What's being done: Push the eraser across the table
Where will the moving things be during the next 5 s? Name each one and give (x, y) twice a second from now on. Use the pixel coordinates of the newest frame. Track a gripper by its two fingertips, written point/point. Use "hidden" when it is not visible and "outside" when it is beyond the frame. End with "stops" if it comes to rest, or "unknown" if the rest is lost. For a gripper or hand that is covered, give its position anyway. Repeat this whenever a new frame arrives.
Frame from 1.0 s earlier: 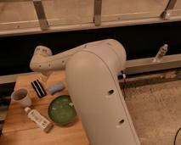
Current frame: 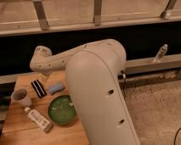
black eraser with white stripe: (39, 89) (39, 89) (39, 89) (39, 89) (39, 89) (39, 89) (39, 89) (38, 88) (36, 87) (33, 85) (33, 84)
robot's right gripper: (46, 80)/(57, 65) (47, 78)/(56, 67) (51, 74)/(52, 72) (52, 76)/(52, 75) (51, 80)/(52, 79) (47, 88)/(48, 87) (46, 97)/(47, 96) (47, 97)/(48, 96) (46, 93)/(46, 93) (44, 88)/(44, 87) (44, 86)/(44, 85)

